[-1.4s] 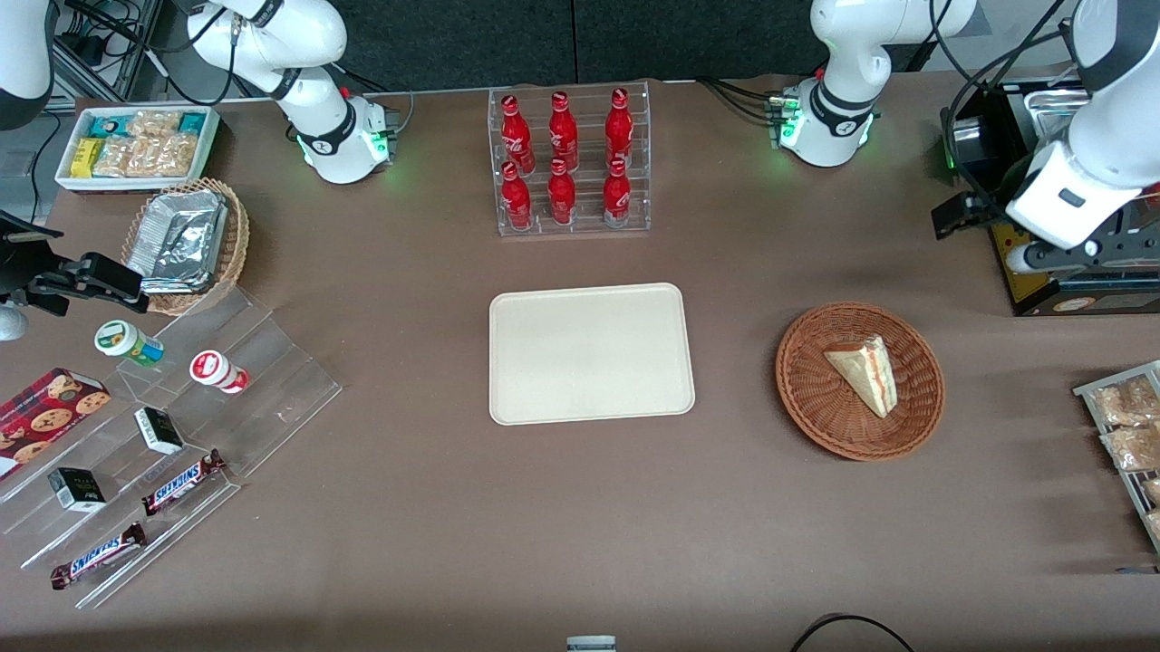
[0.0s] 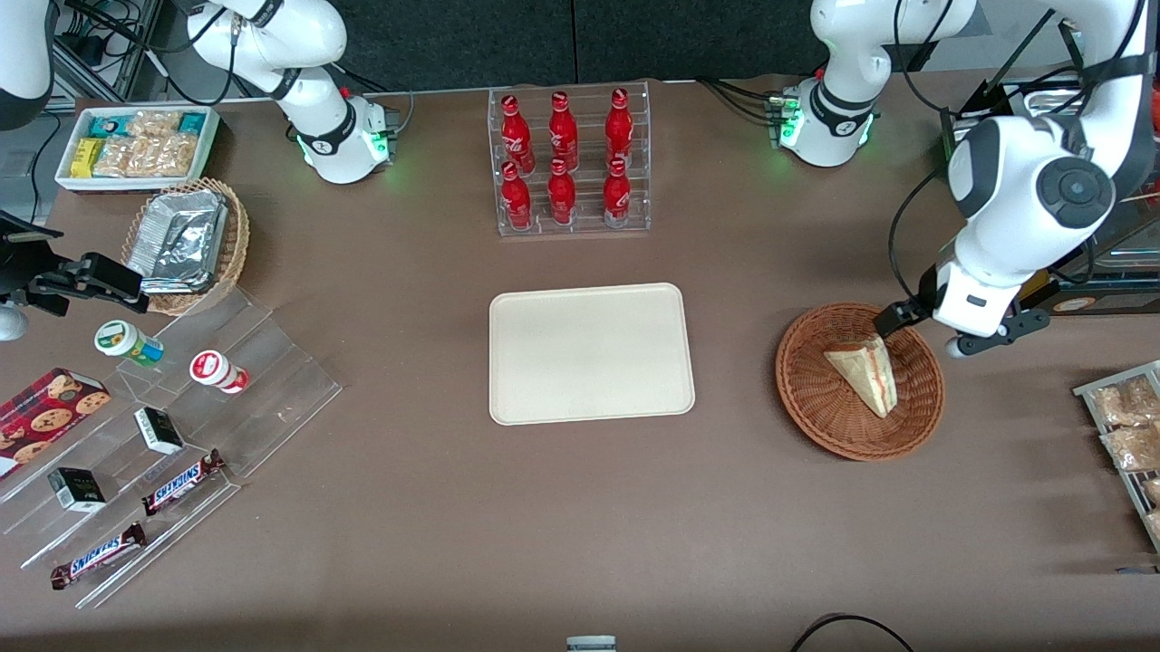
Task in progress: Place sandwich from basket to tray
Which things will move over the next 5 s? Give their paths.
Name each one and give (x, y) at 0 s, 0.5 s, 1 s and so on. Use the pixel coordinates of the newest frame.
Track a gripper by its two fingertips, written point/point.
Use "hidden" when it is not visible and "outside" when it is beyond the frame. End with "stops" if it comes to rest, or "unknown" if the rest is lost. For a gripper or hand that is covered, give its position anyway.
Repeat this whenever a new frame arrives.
wrapped triangular sandwich: (866, 373) (866, 373) (866, 373) (868, 373) (872, 369) (783, 361) (675, 353) (610, 351) (589, 350) stops
gripper: (883, 334)/(932, 314) (867, 365)/(906, 338) (853, 371)/(889, 344) (857, 361)/(870, 351) (875, 350)/(882, 345) (782, 334)/(791, 331) (669, 322)/(678, 322) (608, 325)/(616, 325) (585, 328)/(593, 328) stops

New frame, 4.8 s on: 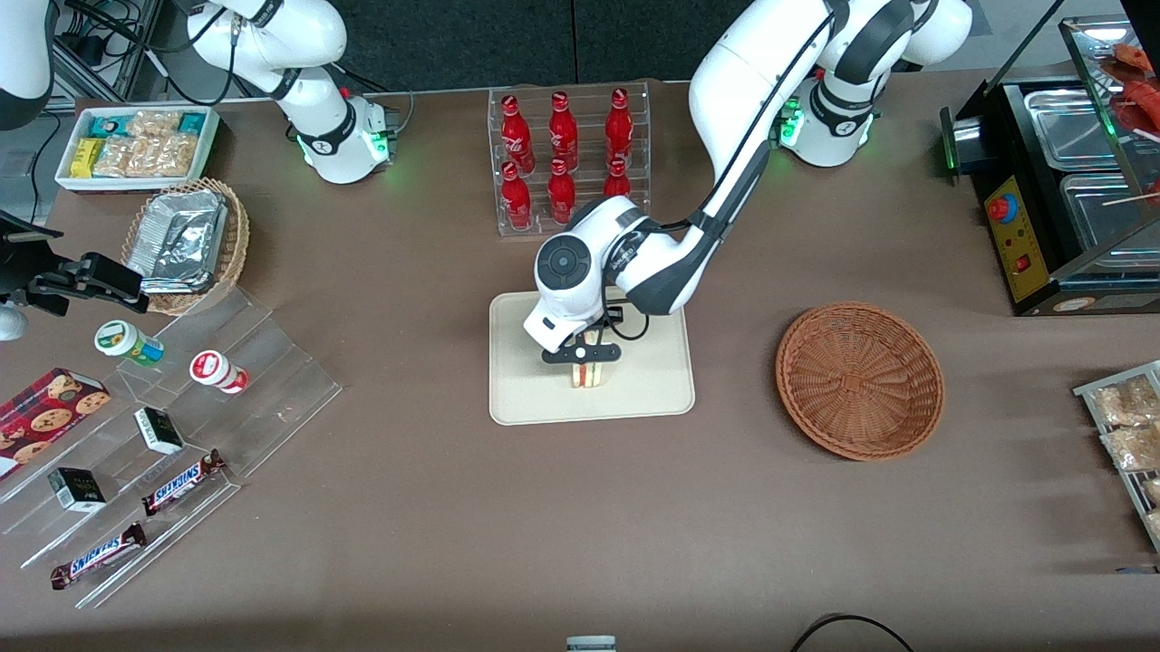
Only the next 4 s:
gripper: (585, 330)/(593, 329) (580, 333)/(593, 332) (563, 334)/(608, 331) (567, 338)/(616, 335) (600, 358)/(652, 354) (667, 384)/(724, 376) (755, 393)/(813, 385) (813, 373)/(872, 366) (864, 339)/(925, 333)

